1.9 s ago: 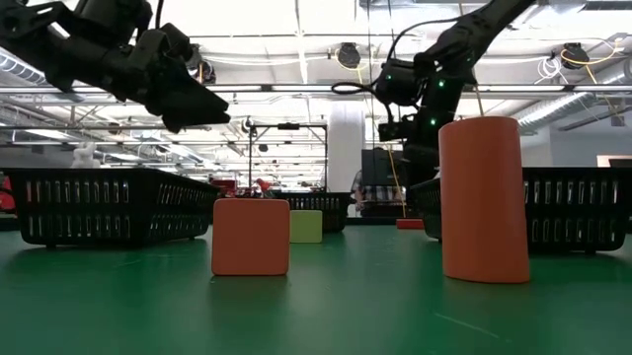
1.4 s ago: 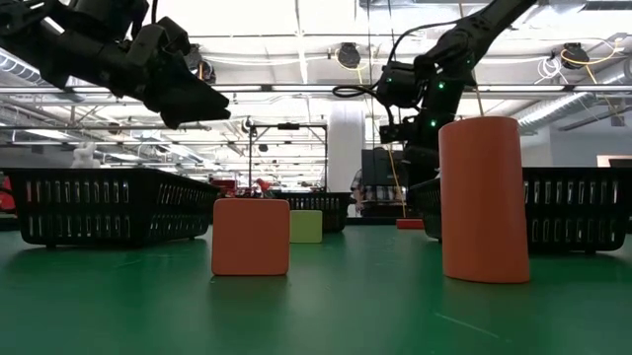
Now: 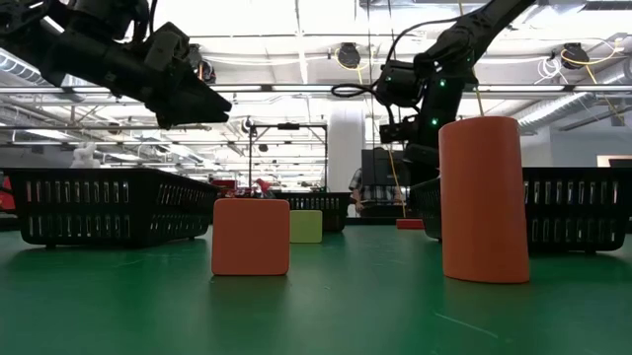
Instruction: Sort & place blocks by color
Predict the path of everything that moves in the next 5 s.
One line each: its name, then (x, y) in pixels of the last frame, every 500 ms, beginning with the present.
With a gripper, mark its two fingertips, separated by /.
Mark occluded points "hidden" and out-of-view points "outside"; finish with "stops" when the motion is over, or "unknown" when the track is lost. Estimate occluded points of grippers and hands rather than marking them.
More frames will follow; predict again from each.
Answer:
orange cylinder block: (483, 199) (483, 199) (483, 199) (483, 199) (483, 199) (483, 199) (483, 199) (483, 199) (483, 199) (429, 150) (375, 100)
robot's left gripper: (230, 117)/(233, 107) (234, 99)/(239, 91) (227, 121)/(233, 112) (232, 92)/(231, 79) (220, 72)/(222, 55) (240, 88)/(246, 71) (259, 75)/(265, 51) stops
robot's right gripper: (408, 208)/(412, 201) (405, 203)/(412, 197) (443, 174)/(444, 171) (453, 137)/(448, 144) (436, 87)/(409, 106) (502, 62)/(420, 102) (530, 153)/(416, 168) (497, 140)/(403, 158) (478, 150)/(416, 159) (472, 156)/(420, 164) (429, 138)/(398, 142)

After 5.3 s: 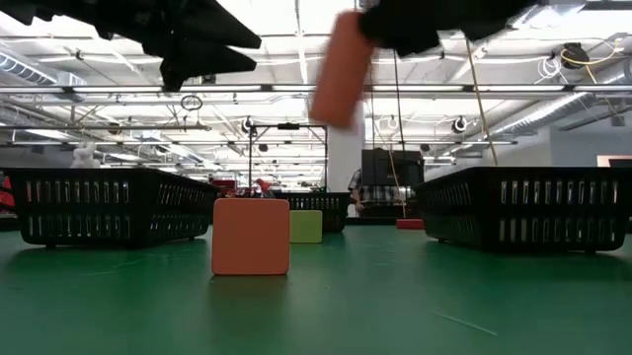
orange cylinder block: (343, 70) (318, 58) (293, 47) (272, 40) (267, 56) (243, 85) (197, 120) (174, 177) (169, 210) (160, 216) (146, 223)
robot's left gripper: (257, 63)/(261, 42) (258, 50)/(258, 32) (264, 67)/(267, 36) (275, 72)/(283, 51) (277, 67)/(281, 56) (256, 102)/(261, 93) (199, 140)/(206, 131) (182, 152)/(192, 135) (180, 151)/(192, 125) (169, 164)/(178, 150) (169, 193)/(178, 186)
robot's right gripper: (348, 35)/(335, 46) (292, 20)/(295, 29) (286, 34)/(289, 42) (277, 20)/(281, 30) (271, 26)/(276, 39) (272, 43)/(279, 59) (286, 90)/(291, 99) (287, 95)/(293, 104) (289, 99)/(294, 107) (290, 92)/(295, 100) (290, 94)/(295, 101)

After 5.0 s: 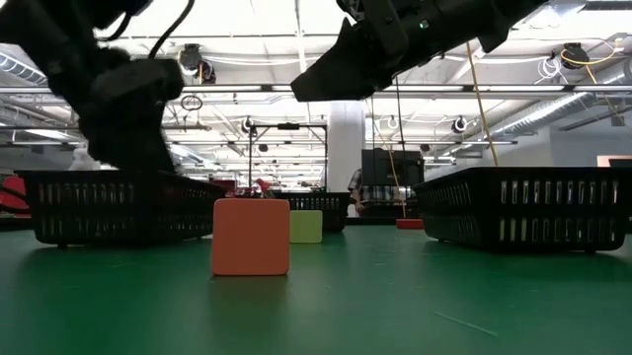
orange cylinder block: (146, 223) (139, 224) (132, 225) stops
orange triangular block: hidden hidden hidden hidden hidden hidden hidden hidden (22, 135) (99, 155) (135, 198)
robot's left gripper: (169, 193)/(178, 186) (172, 188)/(180, 179) (130, 124)/(118, 98) outside outside outside outside outside outside (132, 171)/(125, 171) (141, 176)/(132, 173)
robot's right gripper: (290, 94)/(295, 101) (292, 98)/(297, 105) (297, 105)/(301, 111) (298, 107)/(302, 113) (299, 107)/(302, 113) (299, 107)/(302, 113) (299, 107)/(302, 113) (299, 109)/(303, 114) (299, 109)/(303, 114) (302, 114)/(305, 118) (308, 113)/(310, 117)

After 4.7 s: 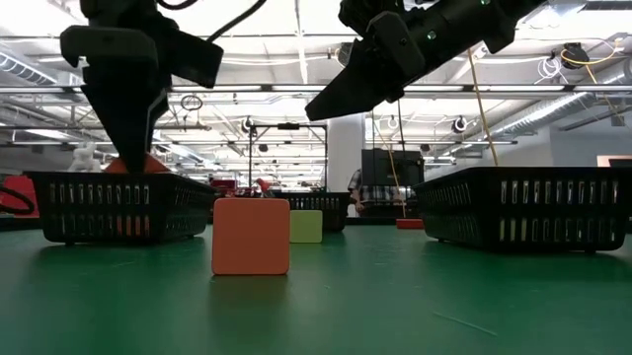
orange triangular block: (137, 165) (133, 221) stops
robot's left gripper: (143, 174)/(139, 174) (143, 176)/(137, 173) (250, 149)/(262, 126) (218, 132)/(222, 90) (221, 102)/(266, 13) (200, 196)/(272, 116) (173, 231)/(243, 168) (200, 238)/(264, 199) (229, 228)/(274, 197) (227, 227)/(250, 210) (240, 231)/(257, 223)
robot's right gripper: (304, 117)/(307, 121) (320, 102)/(321, 108) (385, 129)/(378, 134) (469, 100)/(443, 107) (389, 91)/(391, 89) (383, 75)/(387, 73) (387, 59)/(391, 60) stops

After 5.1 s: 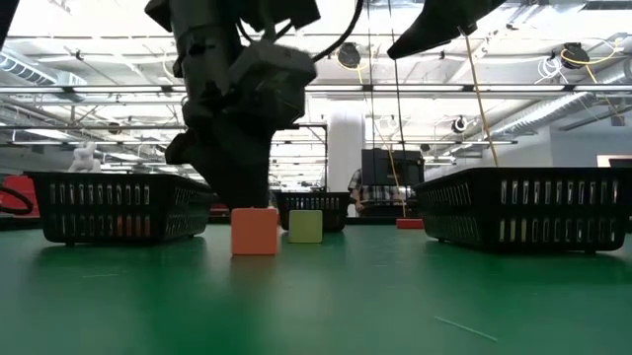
orange cube block: (255, 232) (226, 227) (226, 227) (226, 227) (232, 227) (233, 227) (233, 227) (233, 227) (233, 227) (263, 179) (202, 135)
robot's left gripper: (233, 233)/(247, 228) (234, 172)/(250, 162) (262, 146)/(263, 131) (244, 161)/(225, 143) (238, 209)/(222, 200) (242, 204)/(228, 202) (240, 229)/(223, 239) (246, 236)/(232, 247) (245, 236)/(241, 244) (272, 193)/(271, 193) (216, 147)/(203, 152)
robot's right gripper: (388, 60)/(391, 60) (388, 60)/(391, 61) (388, 61)/(391, 61) (388, 60)/(391, 60) (388, 60)/(391, 61) (388, 61)/(391, 61) (389, 62)/(392, 62) (390, 63)/(392, 63) (390, 63)/(392, 63) (390, 63)/(392, 63) (397, 73)/(398, 72)

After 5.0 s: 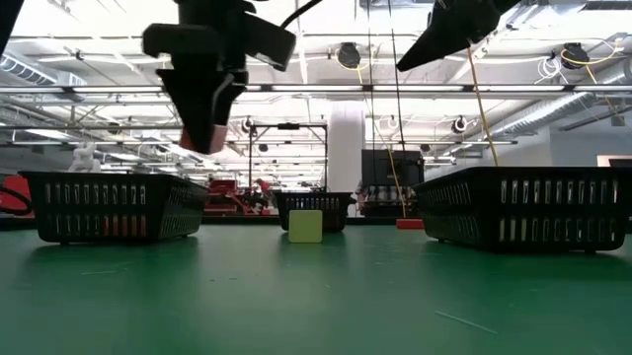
orange cylinder block: (124, 225) (124, 225) (124, 225) (124, 225) (124, 225) (124, 225) (124, 225) (118, 225) (112, 225) (105, 225) (105, 225)
orange cube block: (202, 135) (182, 119) (167, 164) (156, 211) (155, 217) (155, 217) (155, 217) (150, 217) (145, 217) stops
orange triangular block: (127, 221) (127, 221) (127, 221) (127, 221) (127, 221) (127, 221) (127, 221) (121, 221) (115, 221) (109, 221) (109, 221)
robot's left gripper: (216, 147)/(203, 152) (201, 126)/(189, 124) (184, 159)/(172, 160) (181, 160)/(171, 158) (218, 128)/(221, 99) (240, 131)/(250, 105) (216, 179)/(220, 158) (204, 193)/(205, 172) (192, 194)/(190, 171) (226, 160)/(224, 130) (271, 152)/(284, 143)

